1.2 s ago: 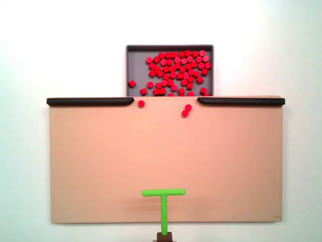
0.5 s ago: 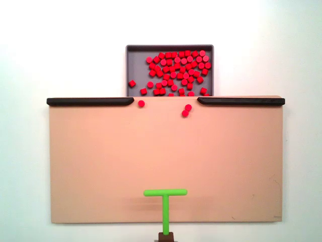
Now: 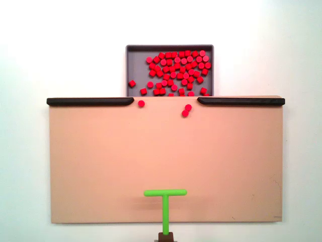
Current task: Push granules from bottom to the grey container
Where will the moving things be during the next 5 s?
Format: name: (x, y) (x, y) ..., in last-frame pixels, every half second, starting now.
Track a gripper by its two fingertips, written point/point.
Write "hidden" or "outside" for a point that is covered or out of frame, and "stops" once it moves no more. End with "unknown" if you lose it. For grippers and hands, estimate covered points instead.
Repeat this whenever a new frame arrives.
green T-shaped pusher: (166, 211) (169, 211) (172, 211) (175, 212) (178, 196) (181, 179) (183, 163) (184, 151) (186, 142) (185, 139) (184, 135)
black robot gripper: outside outside outside outside outside (176, 199)/(194, 197) (176, 188)/(195, 187) (177, 175)/(195, 174) (178, 165)/(196, 165) (178, 162)/(196, 162) (176, 158)/(194, 158)

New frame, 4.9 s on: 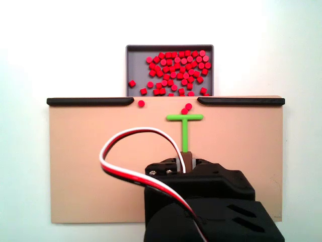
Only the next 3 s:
green T-shaped pusher: (185, 137) (182, 130) (178, 123) (175, 115) (176, 105) (167, 100) (173, 157)
red cylindrical granule: (184, 111) (182, 105) (181, 96) (179, 90) stops
red cylindrical granule: (189, 106) (189, 104) (187, 97) (185, 92) stops
black robot gripper: (177, 159)/(195, 159) (174, 153)/(192, 153) (170, 146)/(188, 146) (167, 138)/(185, 138) (167, 129)/(185, 129) (158, 125)/(177, 124) (165, 185)/(186, 184)

